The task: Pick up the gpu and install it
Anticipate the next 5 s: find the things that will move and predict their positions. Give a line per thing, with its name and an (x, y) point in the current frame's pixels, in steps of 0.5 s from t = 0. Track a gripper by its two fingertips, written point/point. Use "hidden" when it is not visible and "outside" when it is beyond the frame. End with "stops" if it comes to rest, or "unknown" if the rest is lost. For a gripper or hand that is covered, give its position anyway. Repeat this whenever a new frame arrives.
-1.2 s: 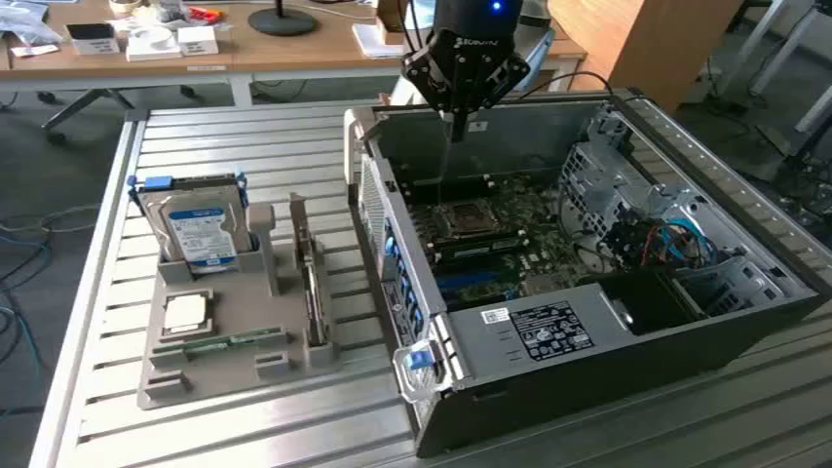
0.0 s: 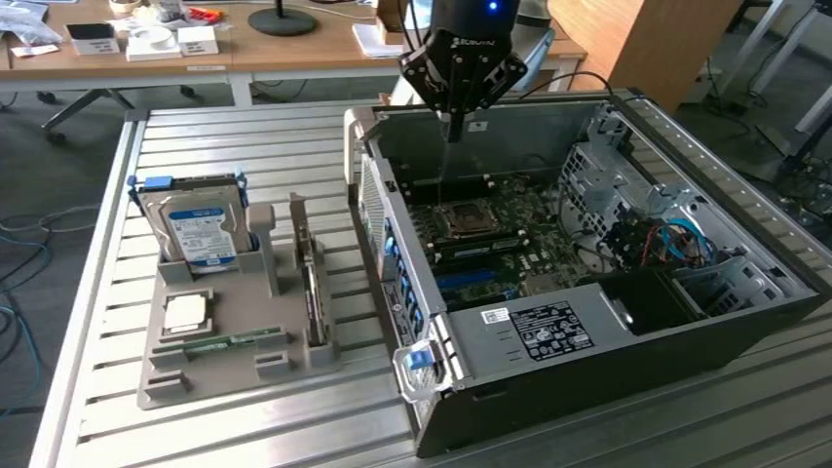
gripper: (451, 131)/(450, 131) (448, 131)/(447, 131) (444, 132)/(443, 132) (441, 132)/(440, 132) (437, 133)/(436, 133) (431, 134)/(431, 134) (426, 135)/(426, 135) (421, 135)/(421, 135) (416, 136)/(416, 136) (411, 137)/(411, 137) (407, 137)/(406, 137)

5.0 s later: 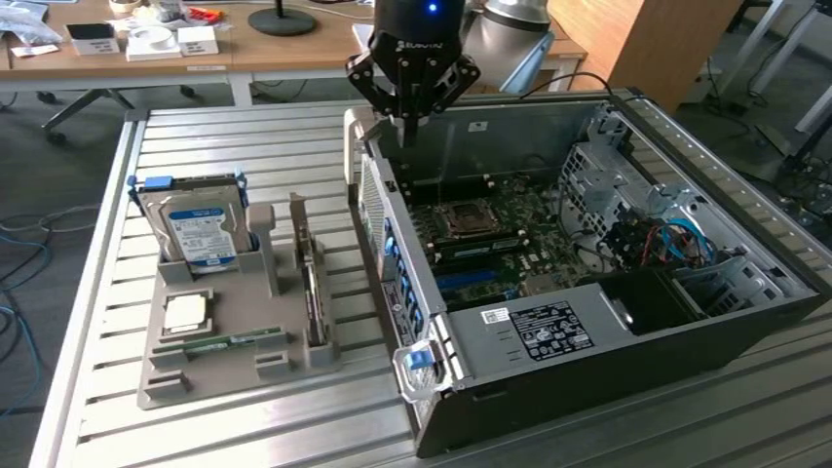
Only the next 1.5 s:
gripper: (407, 137)/(406, 137) (402, 138)/(401, 138) (397, 139)/(396, 139) (390, 140)/(389, 140)

